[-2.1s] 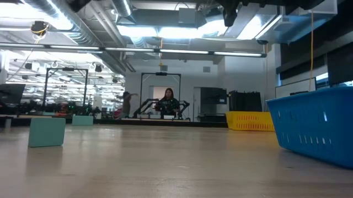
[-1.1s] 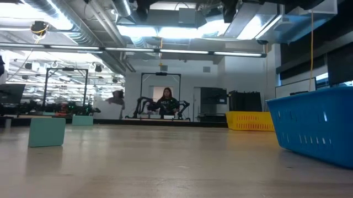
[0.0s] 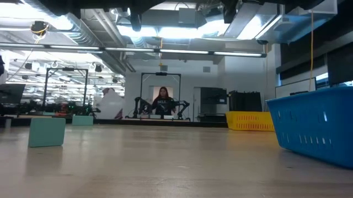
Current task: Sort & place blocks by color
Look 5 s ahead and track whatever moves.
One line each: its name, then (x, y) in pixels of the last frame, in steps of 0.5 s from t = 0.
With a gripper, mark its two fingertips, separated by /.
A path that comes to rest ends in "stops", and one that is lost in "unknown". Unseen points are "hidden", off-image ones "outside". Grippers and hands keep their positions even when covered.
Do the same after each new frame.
purple block: hidden hidden hidden hidden hidden hidden (200, 6) (221, 3) (257, 12) (307, 38) (336, 69)
robot's left gripper: outside outside (169, 4)/(169, 0) (169, 4)/(169, 0) (169, 5)/outside (169, 10)/outside (153, 4)/outside (126, 2)/outside (127, 9)/outside (127, 11)/outside (127, 12)/outside
robot's right gripper: outside outside/(193, 2) outside/(173, 4) outside outside outside outside outside/(223, 0) outside outside/(310, 8) (335, 65)/(329, 73)

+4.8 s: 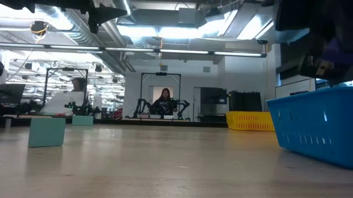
purple block: (336, 53) (336, 77) hidden hidden hidden hidden hidden hidden hidden hidden hidden
robot's left gripper: (127, 12)/outside (127, 12)/outside (127, 12)/outside (127, 12)/outside (127, 11)/outside (127, 11)/outside outside outside stops
robot's right gripper: (336, 52)/(331, 62) (341, 91)/(334, 97) (341, 110)/(334, 116) (350, 108)/(339, 116) outside outside/(271, 4) outside outside outside/(232, 10) outside/(327, 27) outside

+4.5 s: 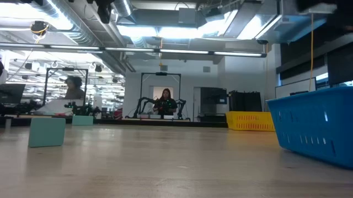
robot's right gripper: outside/(327, 27) outside outside outside outside outside outside outside outside/(228, 1) outside outside

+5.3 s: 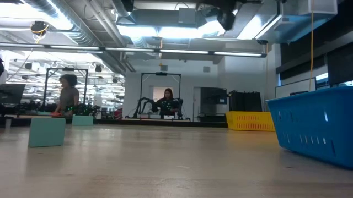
robot's right gripper: outside outside outside outside outside outside outside outside/(217, 5) outside outside outside

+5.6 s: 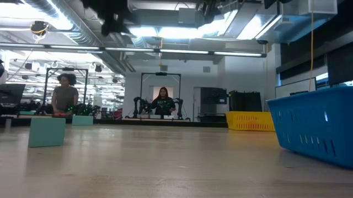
robot's left gripper: (137, 36)/(141, 27) (94, 94)/(99, 94) (83, 109)/(87, 110) (80, 119)/(83, 122) (83, 121)/(85, 122) (92, 115)/(95, 115) (133, 62)/(136, 59) outside outside outside outside

